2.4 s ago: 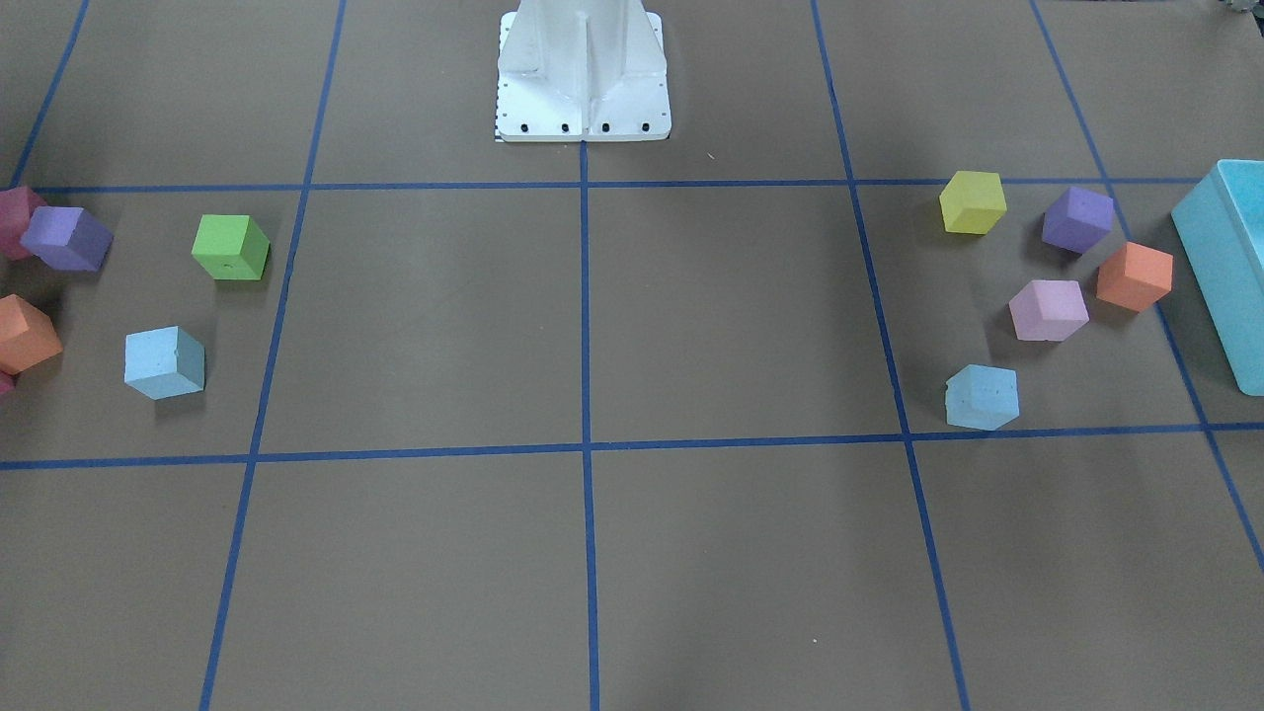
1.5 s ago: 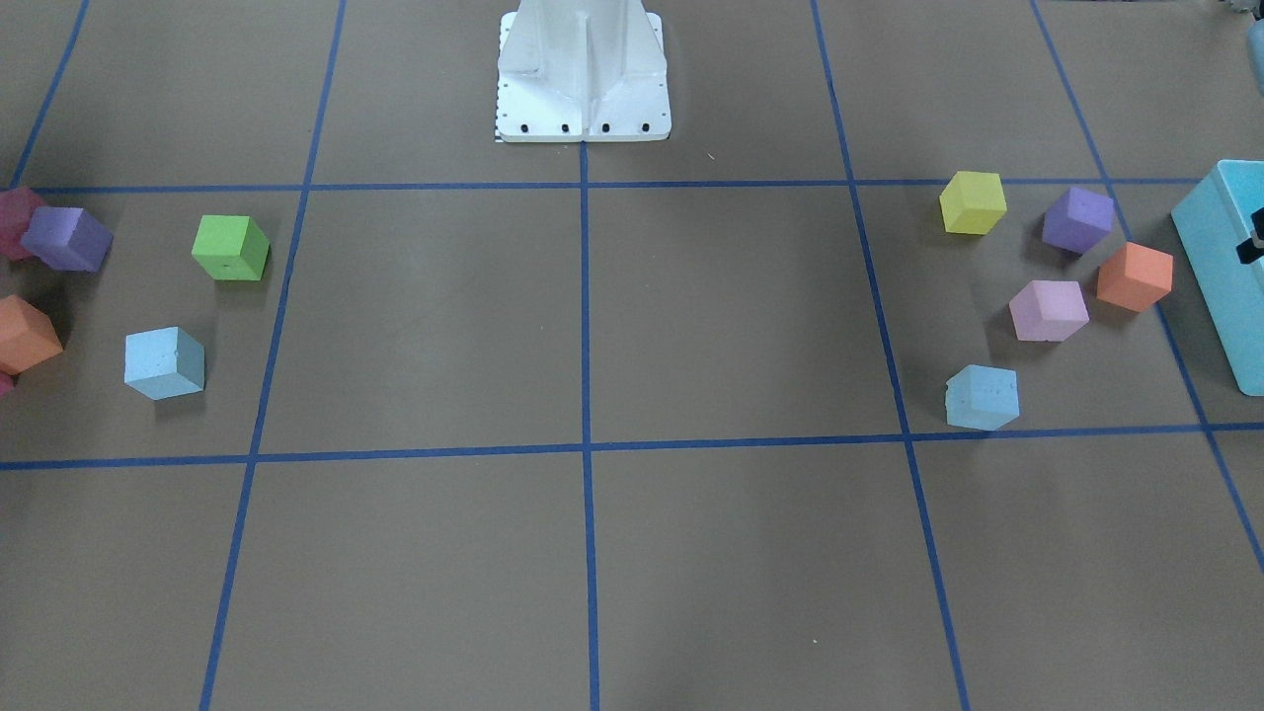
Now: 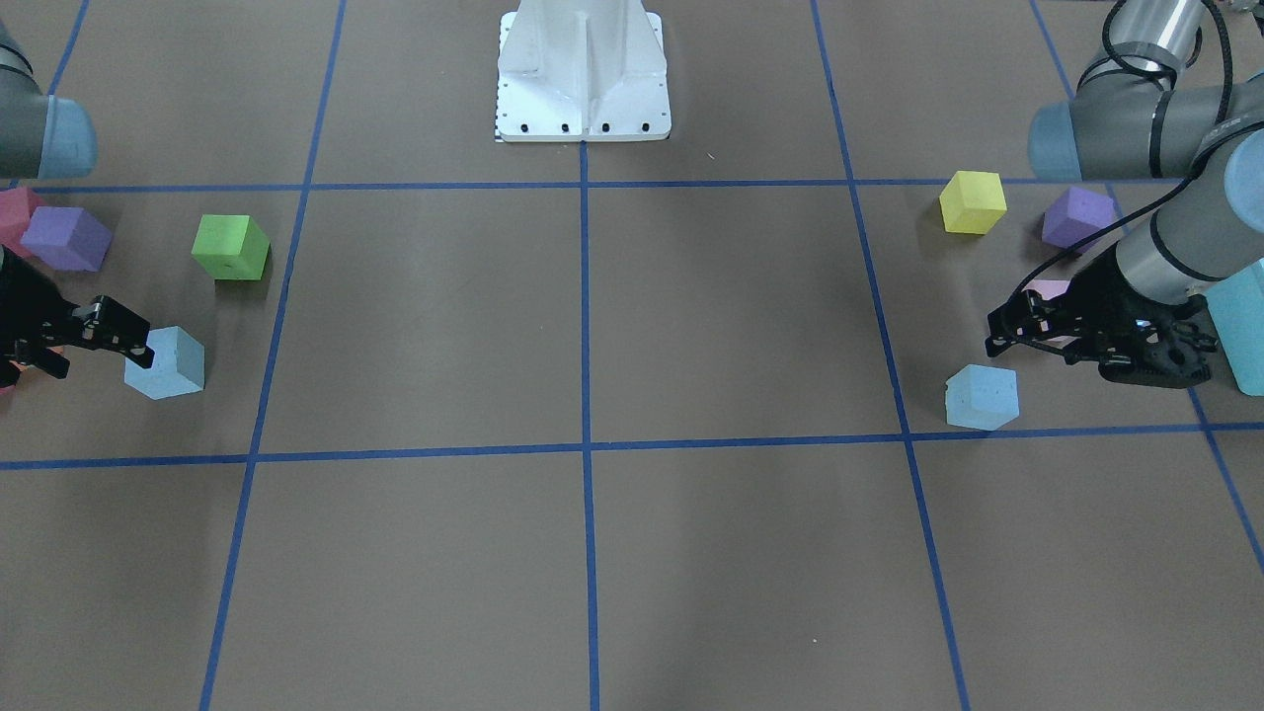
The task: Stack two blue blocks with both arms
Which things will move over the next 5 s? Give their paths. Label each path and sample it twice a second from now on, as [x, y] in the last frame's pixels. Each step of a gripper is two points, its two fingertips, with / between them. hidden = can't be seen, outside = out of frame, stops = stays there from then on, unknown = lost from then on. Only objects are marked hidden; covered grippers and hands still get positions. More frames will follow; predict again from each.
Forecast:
light blue block: [164, 363] [164, 363] [164, 363] [164, 363] [164, 363] [165, 363] [169, 363] [173, 363] [177, 364] [184, 367] [190, 371]
robot's left gripper: [1062, 359]/[990, 350] [1045, 366]/[972, 359] [1041, 370]/[969, 362] [1042, 380]/[972, 372] [1037, 394]/[968, 386] [1016, 392]/[949, 383] [1009, 391]/[943, 381] [1000, 391]/[939, 383] [987, 392]/[945, 386] [979, 394]/[941, 389] [972, 392]/[933, 387]
robot's right gripper: [147, 362]/[68, 372] [176, 360]/[99, 372] [185, 355]/[110, 369] [182, 353]/[106, 366] [186, 351]/[111, 364] [187, 350]/[113, 364] [192, 351]/[119, 364] [203, 354]/[135, 366] [208, 359]/[152, 370] [207, 361]/[161, 371] [211, 366]/[165, 376]

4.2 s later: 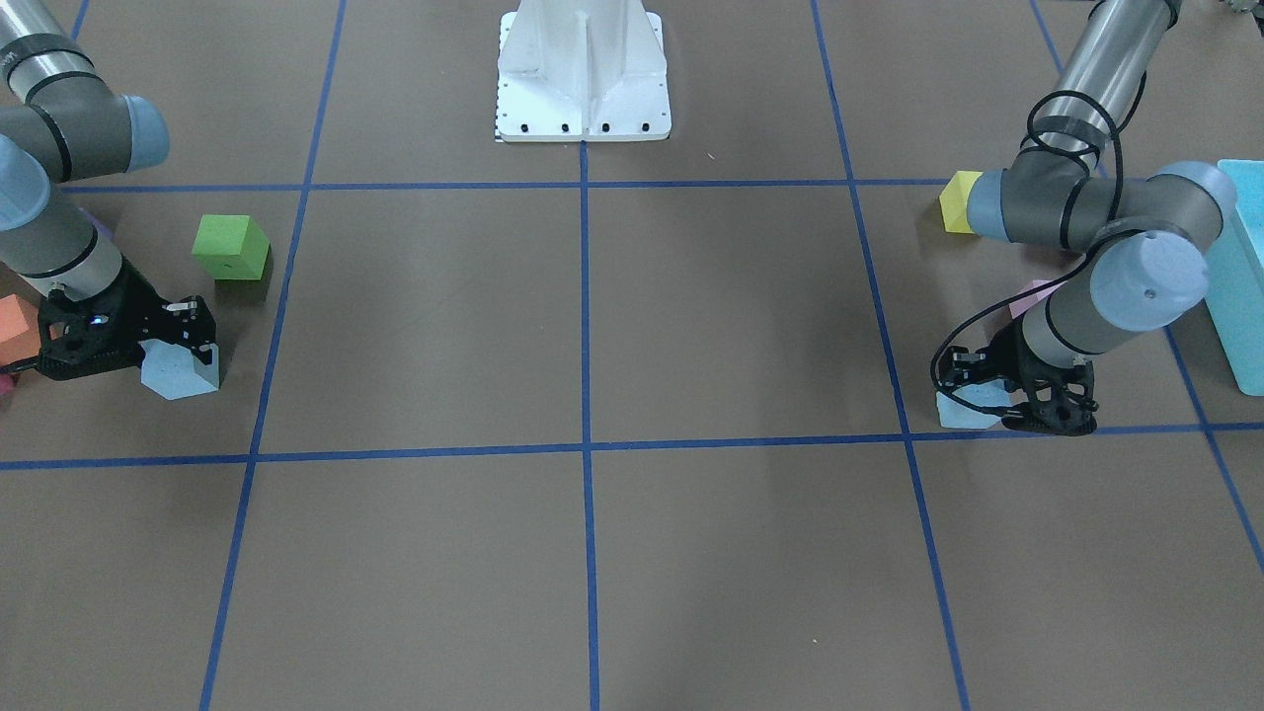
light blue block: [180, 365] [186, 369] [199, 371] [309, 370] [425, 369] [502, 371] [558, 373] [574, 368] stops
light blue block: [974, 397] [965, 397] [955, 396] [933, 390] [919, 389] [911, 388] [907, 387] [907, 387] [904, 387] [851, 382] [727, 368]
robot's left gripper: [985, 392]/[945, 387] [977, 394]/[938, 389] [965, 388]/[926, 385] [941, 377]/[900, 377] [926, 376]/[884, 377] [919, 374]/[877, 377] [915, 373]/[874, 376] [915, 373]/[874, 376] [915, 373]/[873, 376] [876, 371]/[834, 375] [745, 354]/[702, 355]
robot's right gripper: [208, 360]/[155, 371] [207, 362]/[161, 371] [223, 368]/[176, 377] [340, 366]/[293, 373] [451, 370]/[406, 373] [534, 375]/[489, 377] [581, 377]/[537, 378] [601, 371]/[557, 373] [604, 366]/[558, 368] [609, 372]/[537, 376] [526, 412]/[446, 418]

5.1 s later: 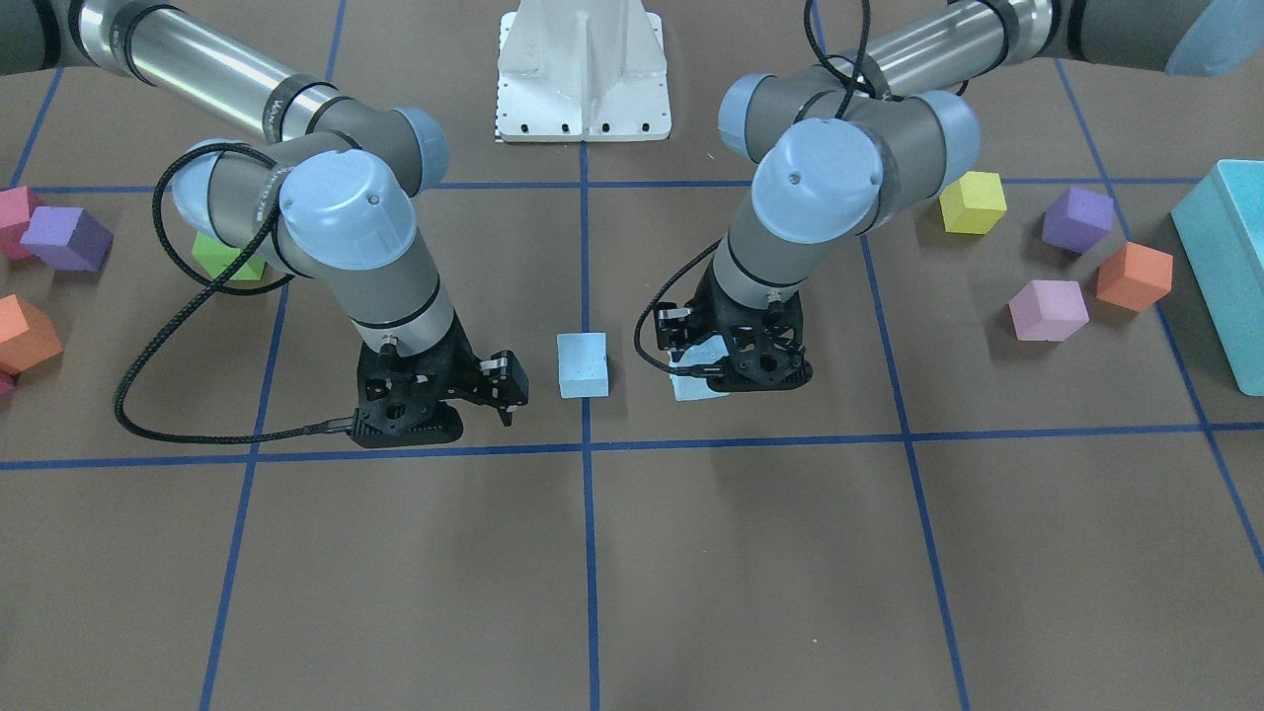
light blue block: [701, 365] [659, 355] [617, 345] [587, 338] stops
robot's left gripper: [722, 352]/[679, 353] [647, 345]/[604, 344] [619, 328]/[577, 328] [609, 327]/[568, 326] [607, 330]/[565, 330] [608, 333]/[566, 333] [607, 334]/[565, 333] [606, 335]/[562, 333] [619, 337]/[546, 334] [636, 343]/[560, 340] [724, 351]/[643, 347]
robot's right gripper: [506, 421]/[425, 427] [450, 440]/[368, 447] [437, 441]/[355, 450] [436, 440]/[354, 449] [435, 440]/[353, 449] [435, 440]/[353, 449] [436, 439]/[353, 448] [436, 439]/[354, 448] [437, 440]/[355, 450] [402, 446]/[318, 461] [303, 442]/[213, 462]

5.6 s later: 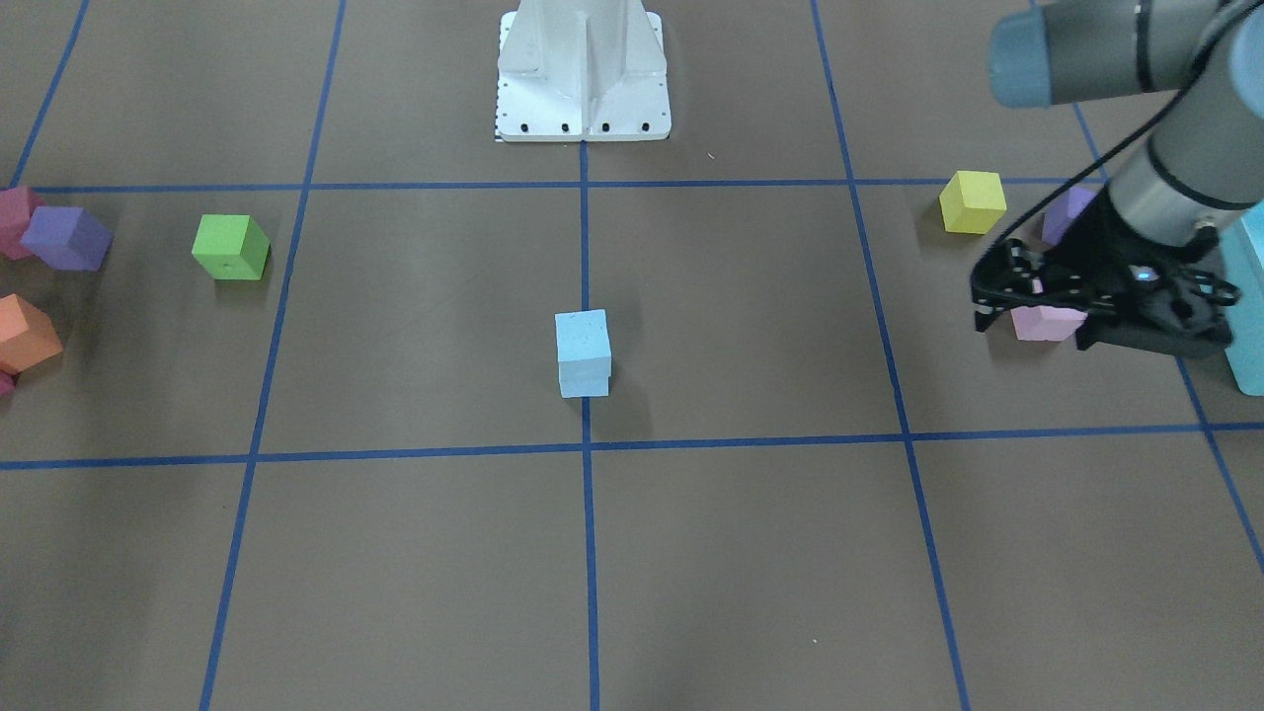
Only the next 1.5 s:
robot's left gripper: [1070, 343]/[977, 325] outside/[1206, 317] outside outside

